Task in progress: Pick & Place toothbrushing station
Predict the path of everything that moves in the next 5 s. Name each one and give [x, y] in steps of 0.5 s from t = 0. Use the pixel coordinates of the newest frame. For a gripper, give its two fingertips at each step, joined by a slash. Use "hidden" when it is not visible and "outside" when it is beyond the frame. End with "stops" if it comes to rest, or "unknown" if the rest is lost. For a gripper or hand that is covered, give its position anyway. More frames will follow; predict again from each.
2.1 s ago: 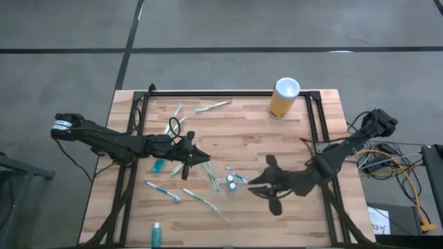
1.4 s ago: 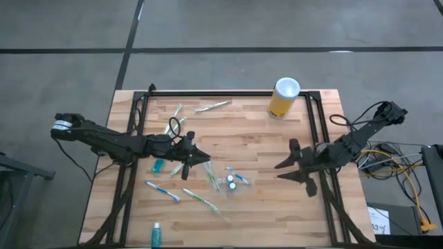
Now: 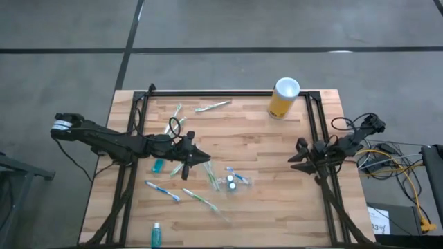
robot's left gripper: [210, 156]/[210, 159] [210, 156]/[210, 159] [210, 156]/[210, 159] [210, 156]/[210, 159] [210, 155]/[210, 157] [209, 147]/[209, 153] [207, 169]/[205, 181] [213, 188]/[211, 201] [220, 197]/[220, 209] [210, 196]/[211, 207] [213, 201]/[214, 212]

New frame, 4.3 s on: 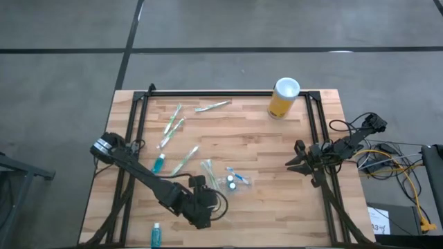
wrapped green toothbrush: [203, 201] [203, 201] [203, 201] [203, 201] [205, 202] [207, 202] [209, 201] [214, 201] [226, 199] [235, 197] [228, 194]
robot's left gripper: [212, 195]/[214, 206] [211, 198]/[211, 209] [213, 205]/[214, 215] [215, 204]/[215, 215] [215, 206]/[215, 212] [215, 208]/[215, 208] [215, 207]/[215, 207] [220, 205]/[220, 205] [229, 199]/[229, 199] [239, 193]/[239, 193] [240, 193]/[240, 193]

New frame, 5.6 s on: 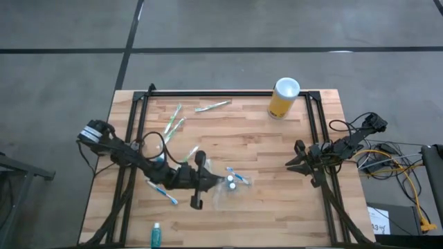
clear plastic organizer: [232, 186] [232, 186] [232, 186] [233, 187] [233, 189] [230, 195] [226, 201] [225, 203] [224, 206] stops
blue toothbrush: [238, 176] [238, 176] [238, 176] [238, 177] [238, 177] [236, 182] [234, 189] [234, 194] [234, 201] stops
robot's left gripper: [224, 178]/[224, 178] [224, 172]/[224, 172] [227, 173]/[227, 173] [226, 175]/[226, 176] [225, 178]/[225, 178] [224, 183]/[224, 183] [227, 186]/[227, 186] [228, 187]/[228, 187] [230, 188]/[230, 188] [223, 183]/[223, 183] [219, 180]/[219, 180]

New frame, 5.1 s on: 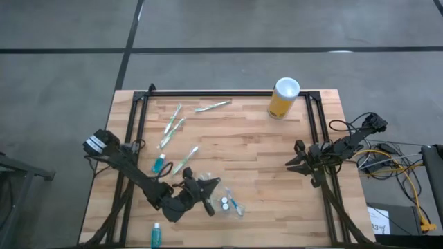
robot's left gripper: [219, 179]/[219, 179] [219, 181]/[219, 181] [217, 182]/[217, 182] [217, 182]/[218, 184] [216, 180]/[221, 186] [216, 177]/[223, 185] [218, 173]/[225, 183] [212, 169]/[215, 181] [192, 157]/[197, 165] [185, 143]/[190, 150] [188, 128]/[193, 134]

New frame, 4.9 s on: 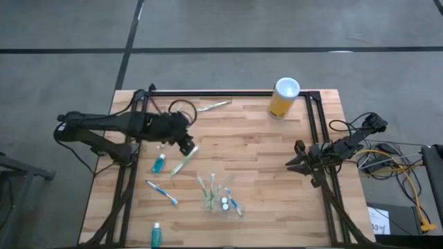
wrapped green toothbrush: [184, 161] [184, 161] [184, 161] [184, 161] [184, 161] [186, 160] [188, 158] [193, 145] [198, 136] [200, 141] [199, 153]
robot's left gripper: [187, 130]/[192, 136] [188, 131]/[194, 135] [192, 140]/[197, 144] [191, 146]/[197, 150] [194, 146]/[197, 149] [195, 148]/[196, 148] [200, 146]/[200, 146] [202, 130]/[202, 130] [201, 122]/[201, 122] [202, 135]/[202, 135] [197, 147]/[197, 147]

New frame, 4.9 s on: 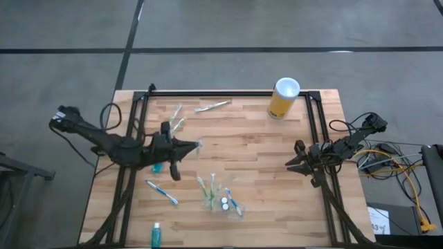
wrapped green toothbrush: [199, 147] [200, 174] [206, 183] [211, 193] [212, 195] [213, 196] [215, 197] stops
robot's left gripper: [198, 143]/[198, 143] [198, 166]/[198, 167] [210, 188]/[210, 189] [211, 189]/[211, 190] [211, 192]/[211, 193] [209, 192]/[209, 193] [207, 189]/[210, 196] [203, 177]/[206, 186] [196, 149]/[202, 160] [192, 123]/[199, 130] [189, 107]/[195, 114]

